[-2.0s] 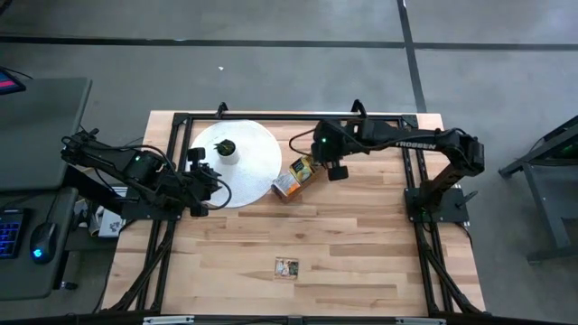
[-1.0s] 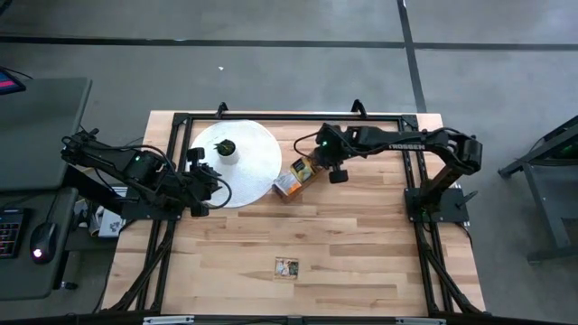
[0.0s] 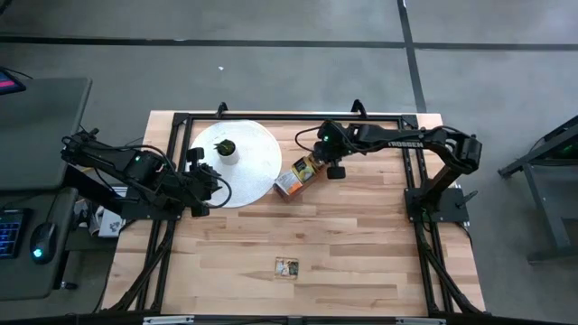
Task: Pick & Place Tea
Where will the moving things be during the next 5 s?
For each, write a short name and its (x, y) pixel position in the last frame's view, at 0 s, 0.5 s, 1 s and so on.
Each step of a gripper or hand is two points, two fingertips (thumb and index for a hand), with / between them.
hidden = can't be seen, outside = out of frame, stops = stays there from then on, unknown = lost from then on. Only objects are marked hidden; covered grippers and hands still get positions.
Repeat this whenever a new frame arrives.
robot's left gripper: (221, 176)/(222, 186) (221, 176)/(222, 186) (221, 176)/(222, 186) (221, 176)/(222, 186) (243, 205)/(242, 215) (256, 242)/(255, 247) (270, 271)/(270, 271) (277, 274)/(277, 274) (277, 270)/(277, 270) stops
robot's right gripper: (322, 156)/(322, 156) (322, 159)/(321, 154) (323, 153)/(323, 142) (315, 190)/(317, 180) (312, 237)/(317, 231) (319, 250)/(324, 243) (319, 265)/(324, 258) (316, 265)/(321, 259) (305, 268)/(313, 263) (288, 269)/(297, 264) (292, 268)/(295, 266)

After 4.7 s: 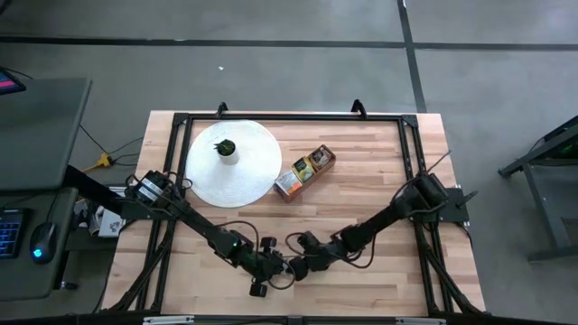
human hand: outside (0, 269)/(4, 263) (9, 248)/(29, 227) (18, 244)/(35, 221) stops
robot's right gripper: (286, 269)/(295, 264) (294, 268)/(295, 268) (323, 251)/(323, 251) (348, 192)/(348, 192) (328, 150)/(328, 150) (329, 152)/(329, 152) (326, 157)/(326, 157) (329, 153)/(329, 153) (328, 159)/(328, 159) stops

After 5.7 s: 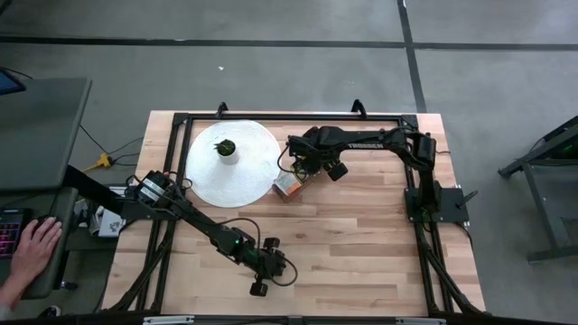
robot's left gripper: (278, 277)/(278, 277) (279, 276)/(279, 276) (276, 258)/(276, 258) (272, 228)/(272, 228) (257, 200)/(257, 200) (252, 176)/(252, 176) (243, 165)/(243, 165) (230, 169)/(230, 169) stops
robot's right gripper: (329, 159)/(323, 151) (323, 154)/(317, 144) (321, 143)/(321, 142) (340, 131)/(340, 131) (369, 123)/(369, 123) (368, 138)/(368, 138) (378, 143)/(378, 143) (383, 135)/(383, 135) (383, 135)/(383, 135) (382, 135)/(382, 135) (370, 140)/(370, 140)

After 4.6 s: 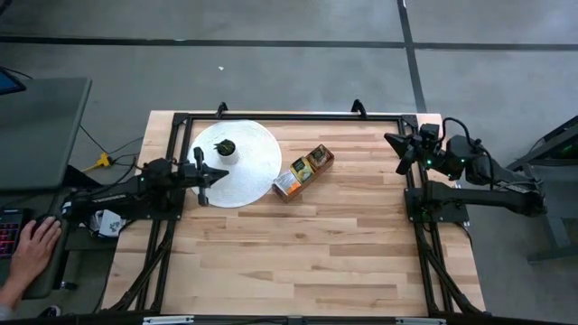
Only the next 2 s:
robot's right gripper: (382, 135)/(382, 135) (369, 140)/(369, 140) stops

